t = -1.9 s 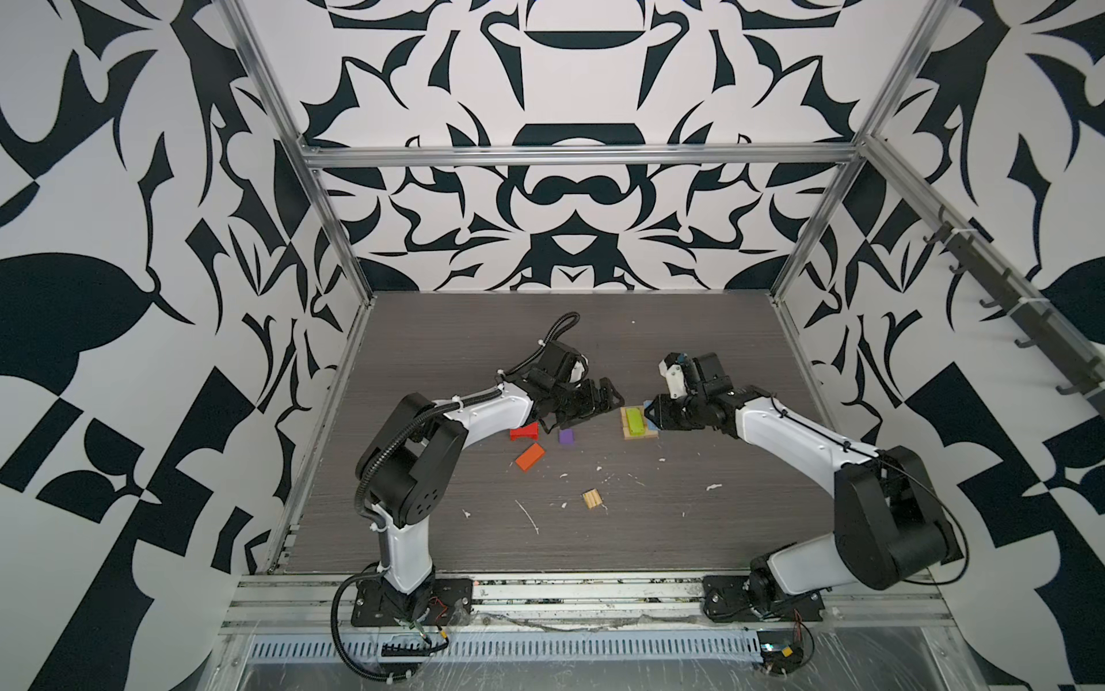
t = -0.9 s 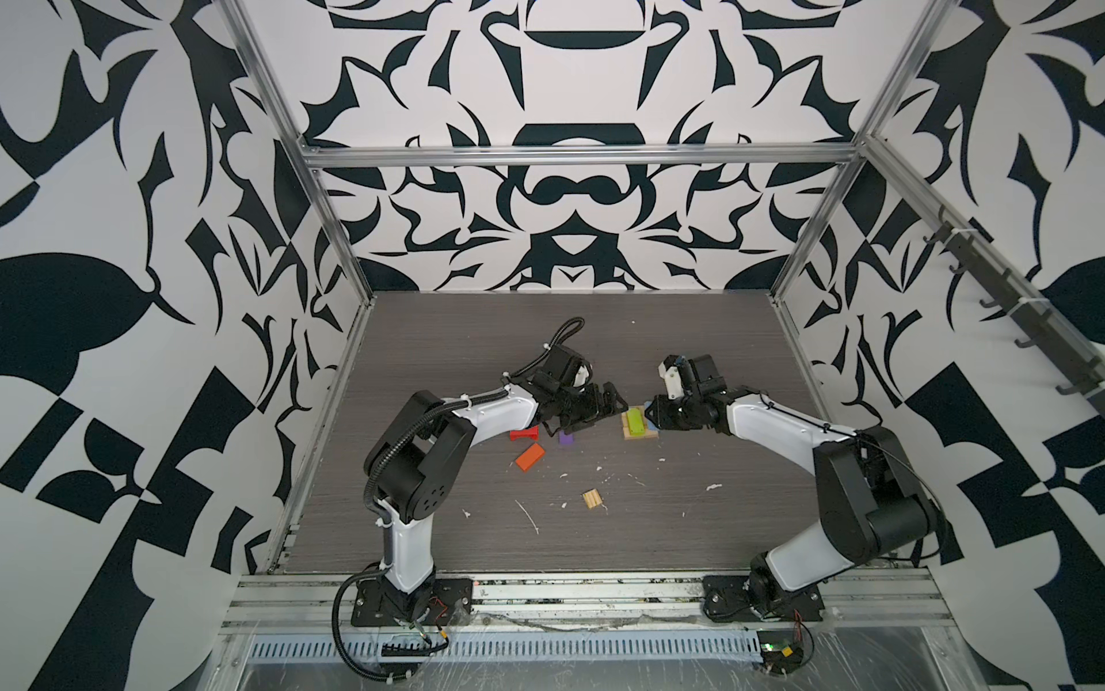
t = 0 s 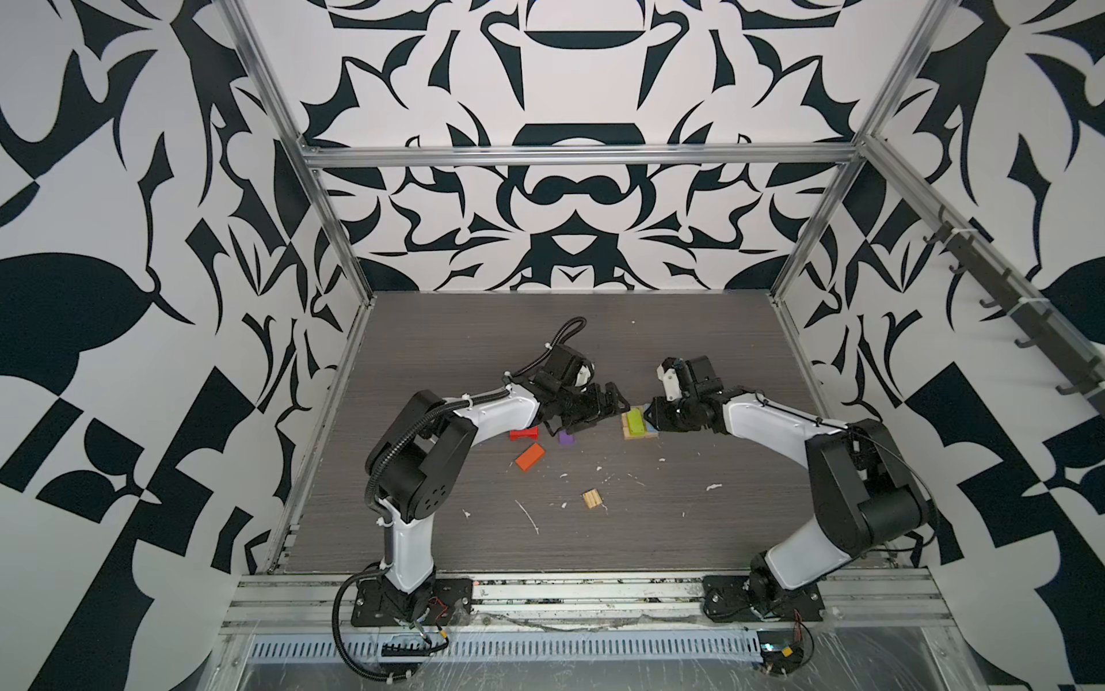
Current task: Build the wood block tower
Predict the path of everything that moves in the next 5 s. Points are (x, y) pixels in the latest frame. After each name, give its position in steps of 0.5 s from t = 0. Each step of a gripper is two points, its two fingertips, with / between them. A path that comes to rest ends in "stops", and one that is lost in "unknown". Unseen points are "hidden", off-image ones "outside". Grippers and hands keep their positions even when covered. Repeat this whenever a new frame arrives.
robot's right gripper: (647, 418)/(657, 418) (647, 419)/(657, 420) (645, 419)/(659, 420) (646, 412)/(664, 413) (659, 409)/(690, 412) (673, 417)/(703, 425) (665, 416)/(693, 425) (661, 418)/(688, 426) stops

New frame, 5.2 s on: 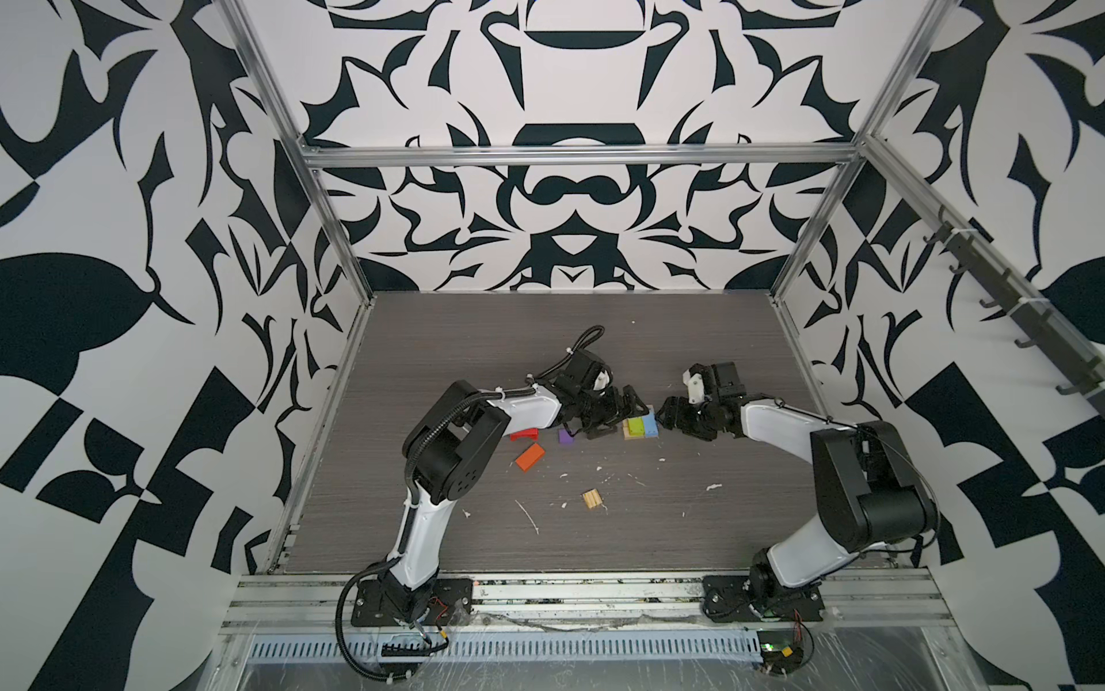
robot's left gripper: (618, 429)/(649, 412) (623, 429)/(654, 412) (624, 430)/(654, 412) (625, 430)/(655, 413) (623, 431)/(654, 414) (617, 424)/(651, 409) (569, 396)/(604, 379) (516, 411)/(553, 393) (501, 426)/(538, 413) (506, 428)/(543, 421) (510, 429)/(540, 425)
robot's right gripper: (655, 418)/(680, 426) (655, 418)/(680, 426) (655, 418)/(679, 426) (655, 418)/(679, 426) (658, 418)/(682, 426) (666, 409)/(693, 416) (624, 413)/(652, 410) (596, 425)/(625, 417) (584, 425)/(618, 416) (589, 417)/(625, 409) (592, 417)/(628, 409)

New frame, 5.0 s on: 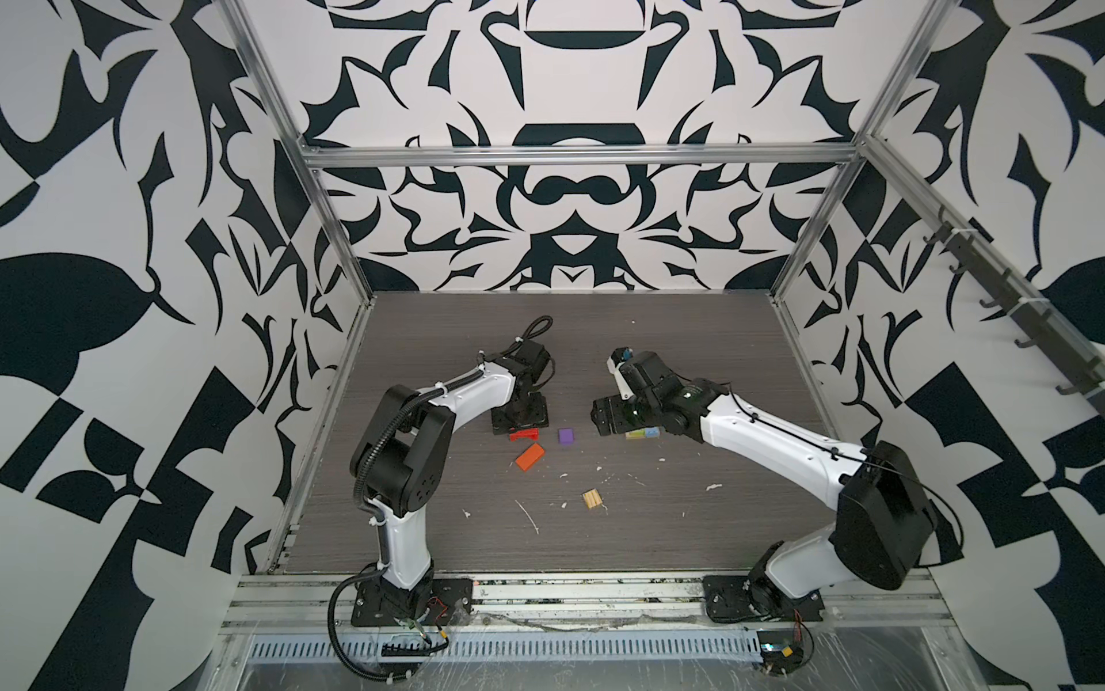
red block: (523, 430) (530, 428) (540, 424) (569, 411) (612, 404) (633, 409) stops
robot's left gripper: (510, 429)/(540, 425) (515, 429)/(542, 425) (526, 422)/(553, 416) (557, 410)/(583, 401) (601, 404)/(625, 394) (626, 408)/(650, 398) stops
robot's right gripper: (592, 417)/(628, 409) (595, 416)/(631, 409) (611, 411)/(647, 406) (643, 402)/(679, 404) (664, 407)/(701, 413) (672, 410)/(709, 417) stops

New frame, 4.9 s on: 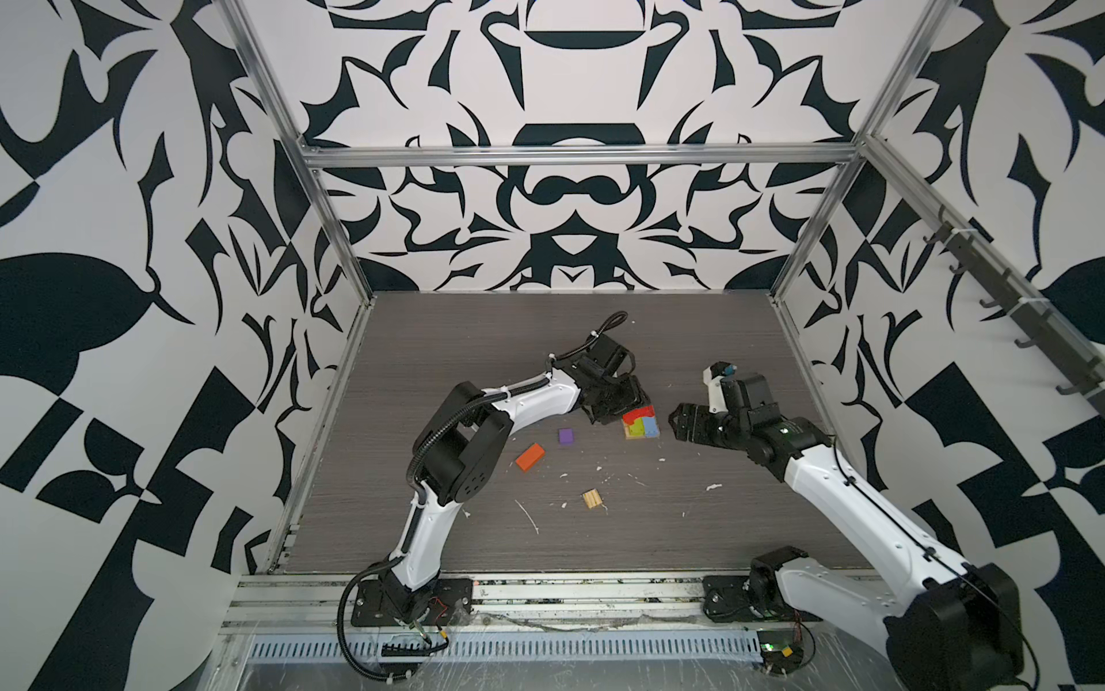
robot's left gripper: (627, 414)/(649, 403) (627, 414)/(650, 403) (627, 414)/(650, 403) (626, 415)/(650, 402) (625, 415)/(651, 402) (623, 416)/(651, 402) (605, 408)/(639, 391) (575, 416)/(609, 398) stops
robot's right gripper: (670, 419)/(705, 425) (670, 419)/(705, 425) (670, 419)/(704, 425) (670, 419)/(704, 425) (669, 419)/(704, 425) (665, 422)/(701, 429) (652, 417)/(691, 426) (636, 413)/(674, 419) (628, 412)/(666, 416) stops

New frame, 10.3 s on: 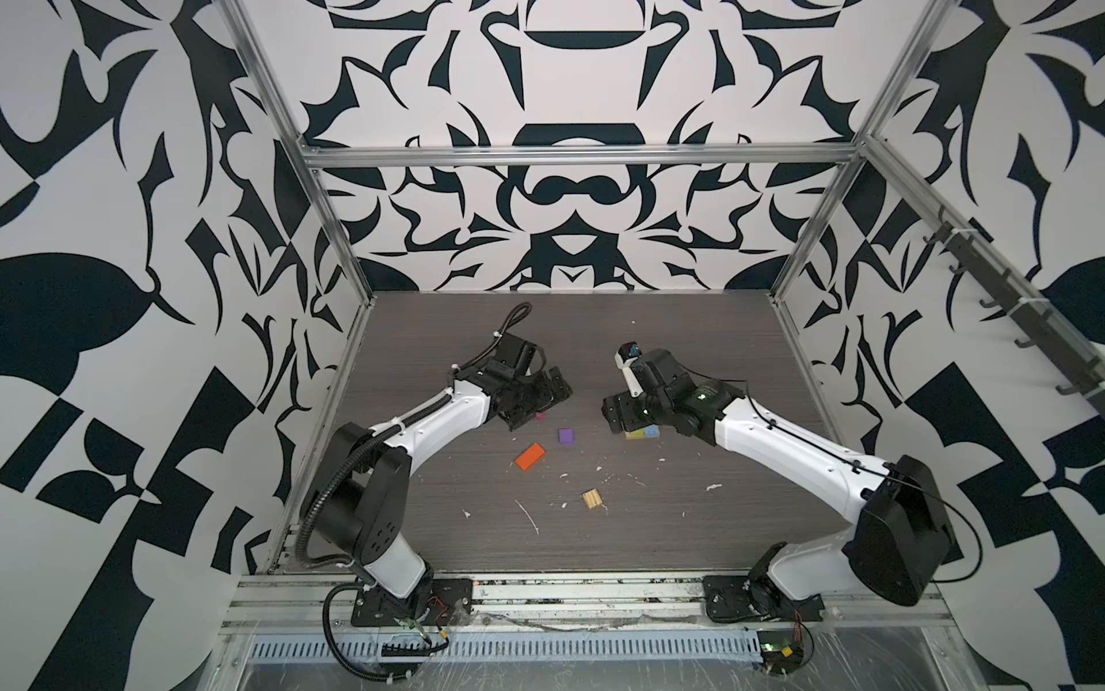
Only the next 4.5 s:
robot's left gripper: (535, 412)/(570, 391) (482, 414)/(515, 387) (461, 422)/(491, 391) (458, 424)/(487, 393) (460, 424)/(488, 393) (463, 428)/(491, 397) (470, 421)/(496, 390) (491, 423)/(520, 396) (520, 417)/(551, 394) (532, 410)/(563, 390)
robot's right gripper: (604, 411)/(641, 399) (566, 447)/(597, 428) (527, 465)/(555, 442) (518, 469)/(541, 447) (520, 470)/(539, 451) (525, 464)/(543, 447) (536, 442)/(556, 425) (565, 425)/(587, 412) (601, 415)/(625, 407) (626, 413)/(652, 408)

